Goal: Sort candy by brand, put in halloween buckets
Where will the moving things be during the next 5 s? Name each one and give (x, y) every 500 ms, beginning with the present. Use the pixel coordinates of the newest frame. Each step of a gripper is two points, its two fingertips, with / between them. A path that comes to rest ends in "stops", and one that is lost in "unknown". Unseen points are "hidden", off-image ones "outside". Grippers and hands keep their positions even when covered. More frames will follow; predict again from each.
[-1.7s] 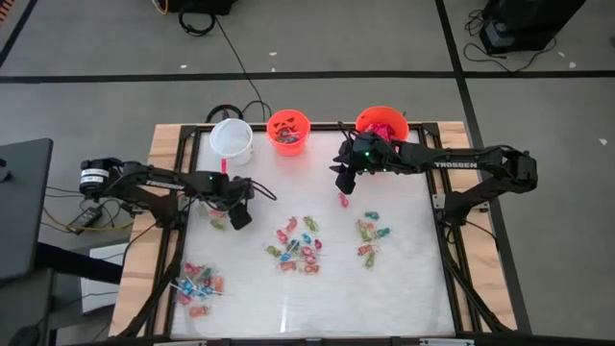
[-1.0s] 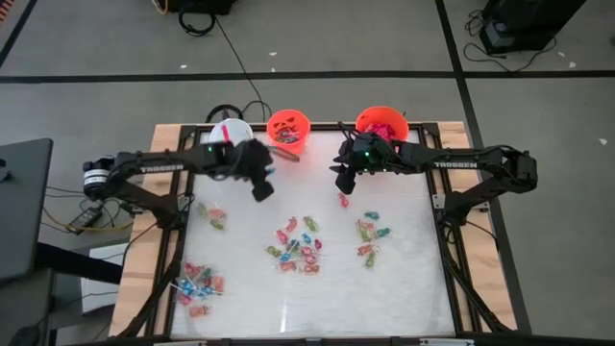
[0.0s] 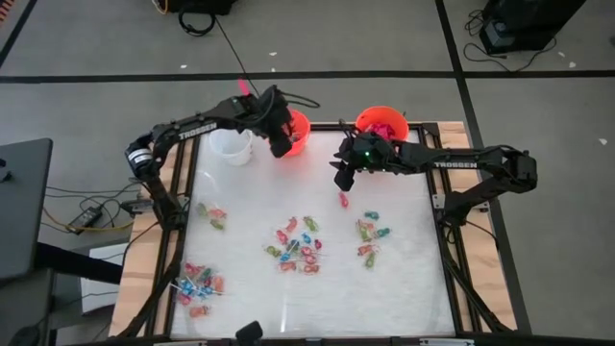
blue lollipop: (307, 238) (307, 238) (307, 238) (306, 238) (305, 238) (301, 229) (293, 187) (284, 137) stops
robot's left gripper: (279, 132)/(283, 139) (280, 182)/(281, 191) (275, 211)/(276, 220) (280, 210)/(281, 219) (281, 209)/(283, 218) (281, 209)/(282, 218) (278, 204)/(280, 213) (279, 192)/(281, 200) (284, 204)/(284, 213) (290, 232)/(289, 239) (294, 235)/(294, 241)
robot's right gripper: (330, 164)/(334, 157) (315, 214)/(314, 205) (305, 247)/(306, 239) (307, 237)/(311, 229) (302, 241)/(305, 232) (305, 233)/(305, 232) (297, 191)/(297, 190) (293, 132)/(293, 131) (291, 132)/(298, 123) (296, 166)/(302, 155) (317, 186)/(323, 175)

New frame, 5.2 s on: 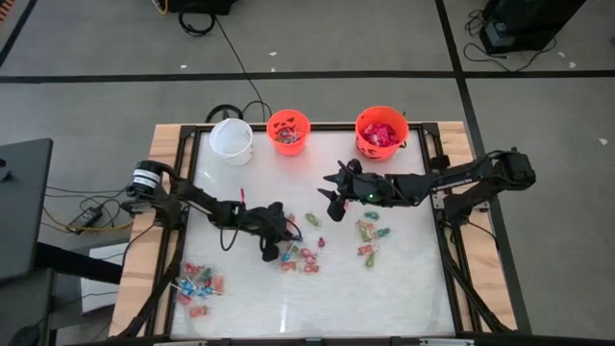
blue lollipop: (295, 238) (297, 190) (296, 182) (293, 193) (291, 204) (290, 205) (290, 205) (290, 205) (288, 166) (286, 124) (288, 132)
robot's left gripper: (295, 237)/(295, 238) (299, 202)/(299, 203) (290, 140)/(291, 140) (288, 191)/(288, 191) (287, 203)/(288, 205) (288, 205)/(289, 208) (288, 195)/(290, 199) (287, 189)/(289, 192) (285, 173)/(287, 176) (287, 179)/(288, 182) (288, 190)/(289, 193)
robot's right gripper: (318, 190)/(324, 178) (318, 205)/(323, 196) (316, 209)/(320, 199) (319, 209)/(323, 200) (302, 219)/(305, 206) (300, 211)/(302, 198) (301, 209)/(301, 197) (297, 208)/(297, 203) (293, 169)/(293, 169) (289, 129)/(290, 129) (288, 136)/(294, 127)

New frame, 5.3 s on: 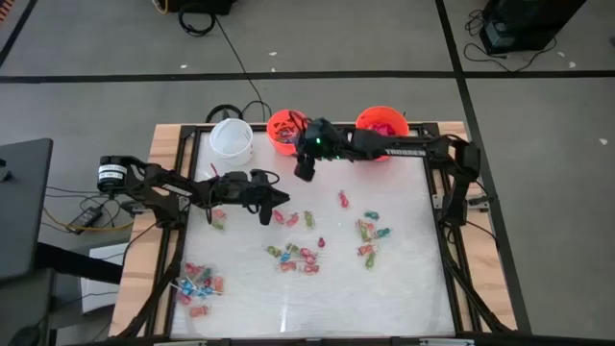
pink lollipop: (306, 252) (306, 252) (306, 252) (306, 252) (302, 245) (294, 192) (284, 138) stops
robot's left gripper: (290, 196)/(290, 199) (282, 204)/(282, 207) (279, 214)/(280, 216) (279, 211)/(280, 214) (278, 212)/(279, 215) (277, 213)/(278, 215) (277, 208)/(278, 210) (277, 208)/(278, 210) (278, 211)/(279, 215) (284, 217)/(285, 223) (301, 222)/(302, 229)
robot's right gripper: (292, 156)/(296, 146) (306, 195)/(310, 184) (311, 247)/(310, 235) (309, 257)/(308, 246) (309, 247)/(308, 245) (296, 197)/(296, 196) (288, 137)/(288, 135) (288, 135)/(292, 128) (292, 176)/(294, 166) (313, 202)/(316, 193) (335, 226)/(339, 216)

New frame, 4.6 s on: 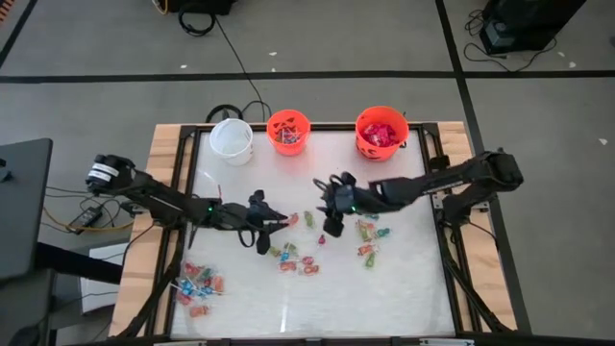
robot's left gripper: (288, 218)/(289, 224) (304, 222)/(306, 230) (313, 227)/(315, 237) (319, 232)/(320, 242) (318, 233)/(320, 243) (305, 220)/(307, 231) (297, 216)/(299, 226) stops
robot's right gripper: (318, 209)/(321, 199) (338, 229)/(341, 219) (346, 234)/(349, 225) (347, 243)/(349, 233) (337, 246)/(339, 237) (325, 250)/(328, 240) (327, 247)/(330, 237) (327, 246)/(330, 236) (327, 245)/(330, 236) (323, 240)/(326, 231) (326, 246)/(329, 238)

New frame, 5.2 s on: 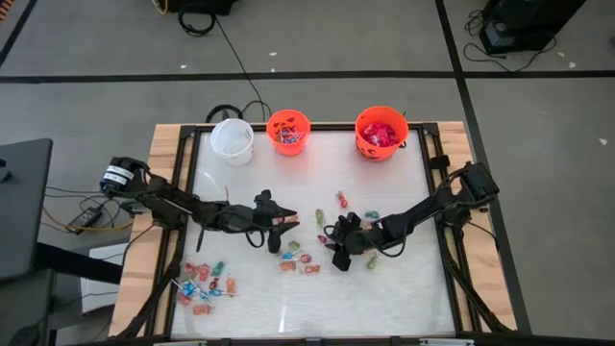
dark red lollipop: (324, 239) (322, 234) (318, 227) (299, 192) (290, 149) (287, 127) (286, 131) (285, 136) stops
robot's left gripper: (297, 213)/(300, 222) (297, 213)/(299, 222) (297, 215)/(299, 224) (280, 197)/(282, 208) (275, 198)/(278, 208) (276, 198)/(279, 208) (276, 198)/(280, 208) (277, 199)/(281, 209) (278, 201)/(281, 211) (281, 202)/(284, 211) (284, 203)/(287, 212)
robot's right gripper: (326, 247)/(329, 238) (330, 239)/(330, 238) (323, 228)/(323, 228) (302, 199)/(302, 199) (299, 145)/(299, 145) (291, 130)/(291, 130) (288, 128)/(291, 125) (284, 132)/(287, 125) (281, 163)/(282, 154) (292, 173)/(294, 164) (304, 191)/(305, 183)

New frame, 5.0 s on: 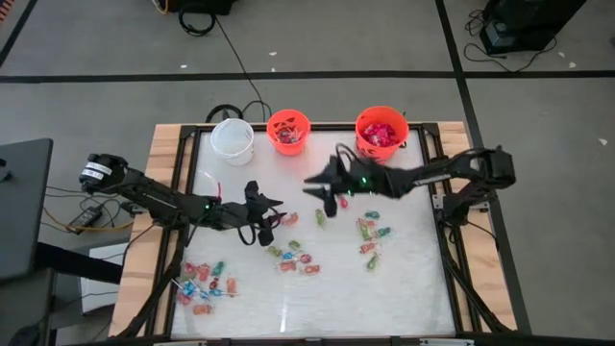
blue lollipop: (288, 256) (288, 256) (288, 256) (288, 255) (289, 252) (291, 236) (293, 217) (294, 192) (293, 164) (289, 132) (287, 131)
robot's left gripper: (284, 202)/(287, 212) (286, 210)/(288, 221) (285, 214)/(288, 225) (286, 216)/(288, 226) (286, 216)/(288, 226) (286, 215)/(289, 225) (286, 216)/(288, 226) (285, 213)/(288, 224) (282, 210)/(286, 220) (278, 209)/(281, 219) (275, 209)/(279, 219)
robot's right gripper: (303, 189)/(304, 180) (300, 220)/(302, 211) (299, 253)/(299, 243) (301, 253)/(301, 243) (303, 252)/(303, 251) (302, 246)/(302, 246) (311, 217)/(311, 216) (309, 202)/(309, 201) (310, 173)/(310, 173) (297, 143)/(298, 143) (300, 134)/(303, 130)

